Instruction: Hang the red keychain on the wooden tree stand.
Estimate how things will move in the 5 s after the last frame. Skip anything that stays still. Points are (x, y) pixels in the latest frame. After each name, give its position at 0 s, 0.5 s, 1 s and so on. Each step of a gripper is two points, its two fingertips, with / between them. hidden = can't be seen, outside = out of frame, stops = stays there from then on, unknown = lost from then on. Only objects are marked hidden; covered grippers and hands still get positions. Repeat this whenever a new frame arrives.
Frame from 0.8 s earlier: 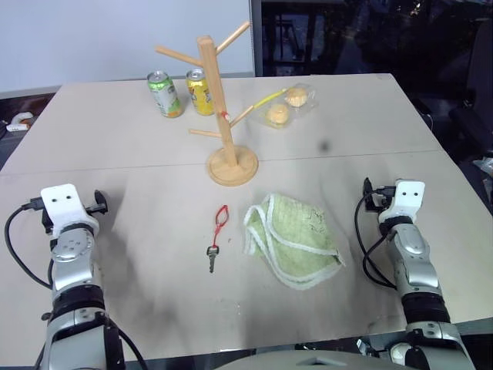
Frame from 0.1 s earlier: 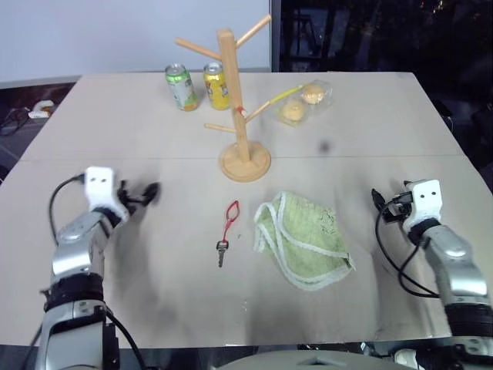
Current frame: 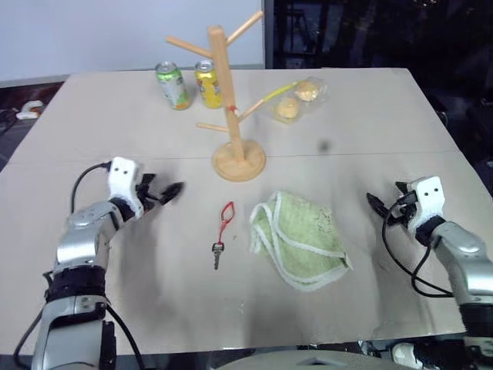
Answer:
green towel: (298, 240) (292, 238) (293, 229) (293, 219) (310, 203) (334, 180) (358, 157) (364, 153) (365, 153) stops
left gripper: (154, 175)/(183, 183) (220, 188)/(223, 223) (227, 195)/(226, 233) (233, 202)/(230, 244) (241, 195)/(240, 238) (250, 175)/(255, 215) (259, 155)/(271, 193) (230, 172)/(239, 208) (207, 201)/(219, 232) (200, 211)/(222, 235) (209, 212)/(230, 231)
right gripper: (367, 193)/(396, 183) (321, 235)/(331, 207) (317, 229)/(326, 206) (312, 223)/(321, 206) (324, 208)/(335, 195) (340, 186)/(356, 173) (356, 165)/(378, 152) (332, 183)/(351, 156) (311, 205)/(322, 169) (304, 210)/(314, 172) (303, 210)/(313, 172)

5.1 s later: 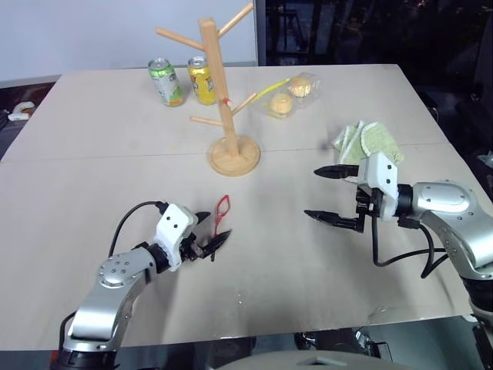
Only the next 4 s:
red keychain with key: (219, 227) (223, 221) (200, 196) (209, 159) (219, 139) (230, 119) (227, 118) (222, 115) (220, 115)
left gripper: (211, 213)/(232, 230) (226, 217)/(229, 220) (196, 197)/(199, 200) (201, 162)/(203, 166) (208, 139)/(210, 143) (215, 116)/(216, 119) (212, 115)/(214, 119) stops
right gripper: (303, 210)/(313, 172) (304, 211)/(314, 173) (301, 209)/(310, 169) (296, 191)/(308, 149) (292, 167)/(309, 123) (289, 143)/(310, 97) stops

